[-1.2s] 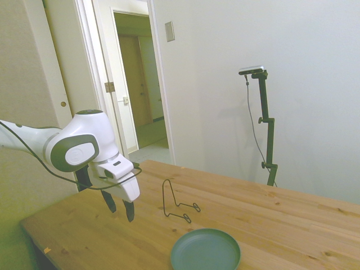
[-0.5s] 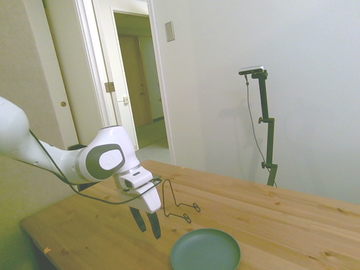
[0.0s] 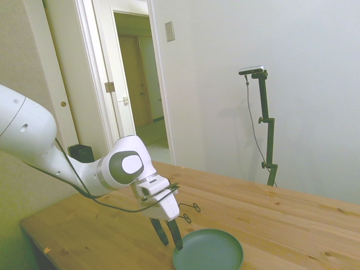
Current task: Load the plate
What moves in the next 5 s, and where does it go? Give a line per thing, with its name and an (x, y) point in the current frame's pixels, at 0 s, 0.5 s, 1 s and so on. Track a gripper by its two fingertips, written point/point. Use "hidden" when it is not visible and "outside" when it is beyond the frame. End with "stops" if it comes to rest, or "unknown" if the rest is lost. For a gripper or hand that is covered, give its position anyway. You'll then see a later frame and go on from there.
green plate: (208, 253) (208, 253) (208, 253) (207, 254) (202, 250) (185, 223) (172, 188) (167, 176) (169, 170) (167, 176) (169, 179)
gripper: (179, 244)/(166, 240) (187, 244)/(174, 240) (187, 244)/(177, 241) (184, 244)/(180, 243) (182, 240)/(182, 240) (164, 199)/(164, 199) (148, 164)/(148, 164) (149, 155)/(149, 155) (151, 150)/(151, 150) (153, 156)/(153, 156) (159, 159)/(159, 159)

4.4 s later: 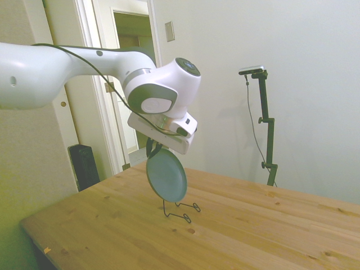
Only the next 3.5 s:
green plate: (166, 175) (169, 178) (171, 182) (173, 186) (172, 187) (172, 188) stops
gripper: (151, 156)/(151, 156) (159, 158)/(159, 158) (159, 162)/(159, 162) (160, 167)/(160, 167) (160, 168)/(160, 168) (159, 169)/(159, 169) (159, 171)/(159, 171) (169, 159)/(158, 153)

